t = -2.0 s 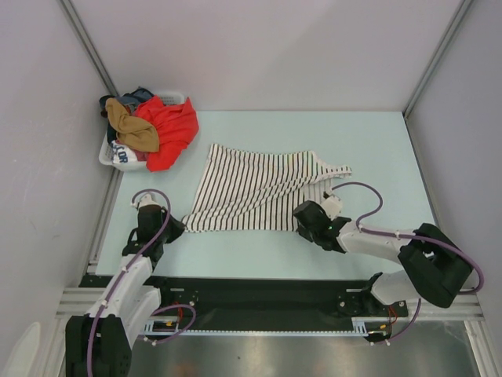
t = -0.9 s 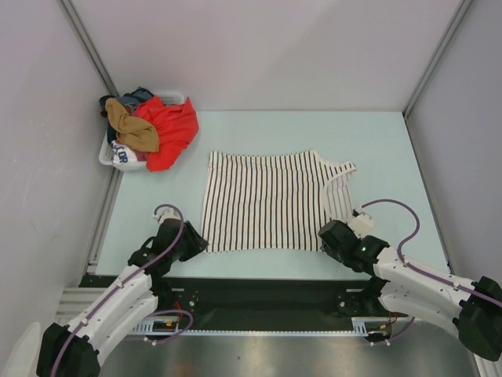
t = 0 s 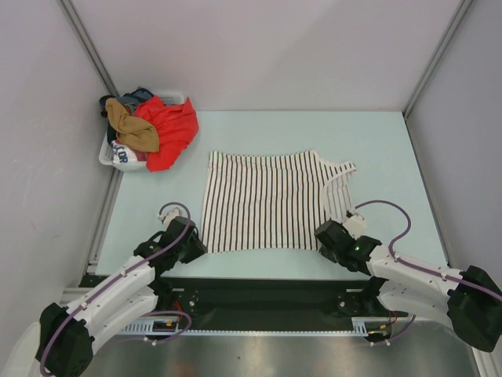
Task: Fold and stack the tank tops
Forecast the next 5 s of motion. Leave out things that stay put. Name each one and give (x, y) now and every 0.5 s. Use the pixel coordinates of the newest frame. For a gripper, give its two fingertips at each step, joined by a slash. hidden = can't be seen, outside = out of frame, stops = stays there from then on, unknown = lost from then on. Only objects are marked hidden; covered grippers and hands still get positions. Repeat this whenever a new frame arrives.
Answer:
black and white striped tank top: (271, 202) (271, 202) (271, 200) (272, 194) (273, 193) (274, 191) stops
robot's left gripper: (199, 252)/(205, 249) (203, 251)/(203, 251) (204, 243)/(204, 243) (200, 229)/(200, 229) (200, 217)/(200, 217) (203, 205)/(203, 205) (202, 199)/(202, 199) (204, 200)/(204, 200) (195, 202)/(208, 195) (194, 196)/(209, 189) (207, 211)/(222, 205)
robot's right gripper: (323, 248)/(325, 249) (324, 248)/(324, 248) (326, 245)/(326, 245) (326, 226)/(326, 226) (323, 213)/(323, 213) (323, 204)/(323, 204) (321, 198)/(321, 198) (322, 195)/(323, 196) (321, 190)/(334, 196) (334, 201)/(354, 212) (341, 205)/(362, 221)

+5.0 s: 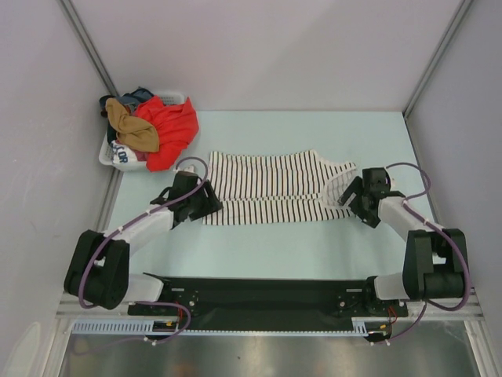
robot's left gripper: (207, 212)/(222, 206) (207, 212)/(221, 206) (201, 220)/(215, 215) (204, 223)/(207, 221) (199, 219)/(199, 219) (197, 219)/(197, 219) (197, 219)/(197, 219) (197, 219)/(197, 219) (197, 218)/(197, 218) (197, 218)/(197, 218) (200, 224)/(200, 224)
robot's right gripper: (342, 204)/(363, 219) (354, 192)/(373, 207) (336, 204)/(355, 215) (334, 212)/(351, 221) (349, 206)/(360, 213) (351, 199)/(369, 210) (343, 209)/(353, 217) (354, 206)/(363, 212) (342, 203)/(357, 213) (345, 208)/(355, 216) (359, 215)/(359, 215)

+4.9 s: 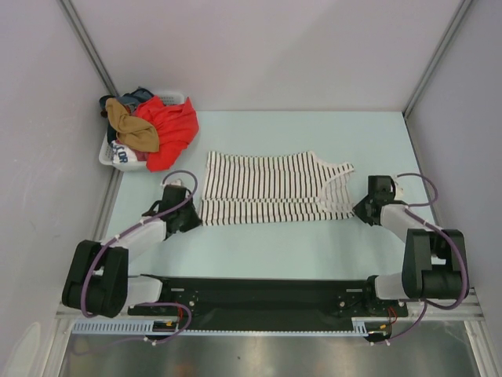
black and white striped tank top: (274, 189) (278, 200) (278, 203) (278, 203) (278, 203) (278, 203) (281, 200) stops
robot's left gripper: (200, 222)/(200, 222) (198, 233)/(199, 233) (182, 237)/(199, 225) (193, 181)/(211, 174) (197, 169)/(215, 163) (198, 170)/(216, 165) (198, 165)/(215, 160) (208, 162)/(217, 159) (216, 160)/(216, 160) stops
robot's right gripper: (358, 213)/(358, 213) (364, 227)/(365, 228) (358, 212)/(368, 220) (329, 167)/(340, 171) (314, 160)/(326, 163) (316, 164)/(319, 165) (319, 162)/(319, 162) (319, 161)/(319, 161) (320, 161)/(320, 161) stops

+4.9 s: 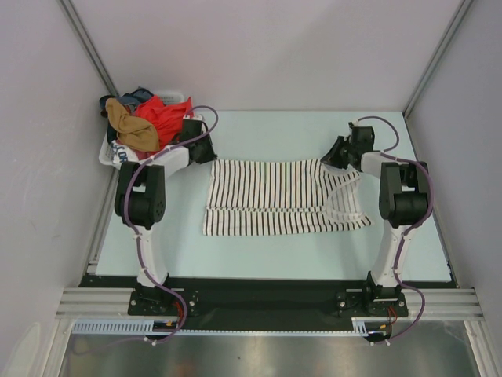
black and white striped tank top: (282, 199) (282, 199) (282, 199) (282, 199) (282, 201) (282, 202) (283, 204) (284, 206) stops
robot's left gripper: (215, 158)/(215, 158) (218, 157)/(218, 157) (218, 157)/(218, 157) (216, 159)/(216, 159) (215, 167)/(215, 167) (214, 170)/(214, 170) (213, 173)/(213, 173) (212, 185)/(212, 185) (211, 197)/(211, 197) (209, 194)/(209, 194) (205, 203)/(209, 202)
robot's right gripper: (322, 160)/(323, 161) (317, 154)/(325, 157) (317, 159)/(317, 159) (319, 162)/(319, 162) (321, 163)/(321, 163) (322, 164)/(322, 164) (322, 176)/(322, 176) (325, 180)/(325, 180) (326, 194)/(326, 194) (327, 193)/(327, 193) (327, 203)/(330, 204)

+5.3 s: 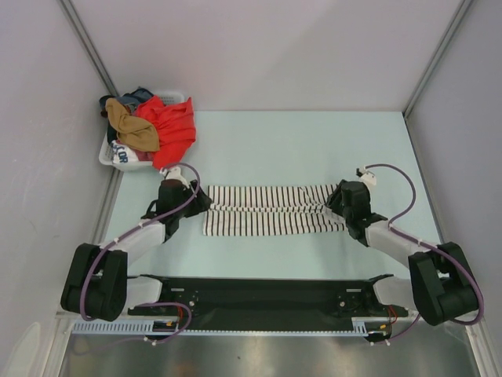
black and white striped tank top: (284, 210) (284, 210) (284, 210) (284, 210) (284, 208) (284, 205) (287, 200) stops
robot's left gripper: (196, 204)/(210, 200) (197, 200)/(214, 194) (205, 195)/(212, 192) (207, 194)/(212, 192) (210, 195)/(210, 195) (221, 223)/(221, 223) (243, 247)/(243, 247) (258, 259)/(270, 256) (238, 260)/(258, 255) (231, 241)/(252, 240) (253, 246)/(270, 247)
robot's right gripper: (329, 197)/(338, 201) (337, 208)/(350, 218) (343, 222)/(352, 233) (348, 221)/(349, 223) (351, 217)/(351, 217) (346, 182)/(346, 183) (326, 156)/(326, 156) (302, 141)/(310, 146) (314, 162)/(324, 168) (319, 199)/(330, 203) (310, 241)/(322, 244)

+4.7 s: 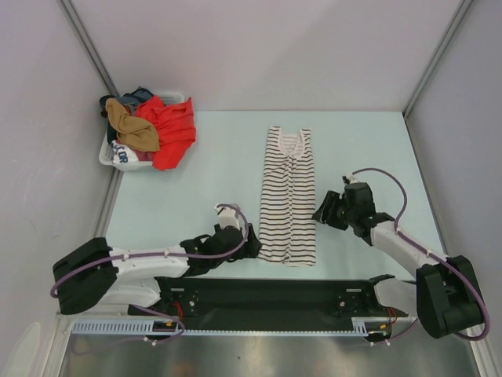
black and white striped tank top: (289, 198) (289, 198) (289, 200) (289, 201) (289, 201) (287, 202) (287, 193) (287, 182) (288, 177) stops
robot's left gripper: (240, 243)/(260, 243) (257, 248)/(270, 249) (262, 255)/(271, 256) (259, 258)/(273, 259) (260, 264)/(269, 264) (252, 265)/(252, 265) (257, 240)/(257, 240) (262, 200)/(262, 200) (261, 180)/(261, 180) (265, 173)/(265, 173) (261, 167)/(265, 166)
robot's right gripper: (313, 216)/(324, 220) (312, 250)/(323, 253) (310, 260)/(314, 261) (309, 264)/(316, 266) (313, 268)/(317, 269) (313, 260)/(313, 260) (306, 241)/(306, 241) (314, 203)/(314, 203) (314, 187)/(314, 187) (317, 176)/(317, 176) (311, 167)/(319, 170)

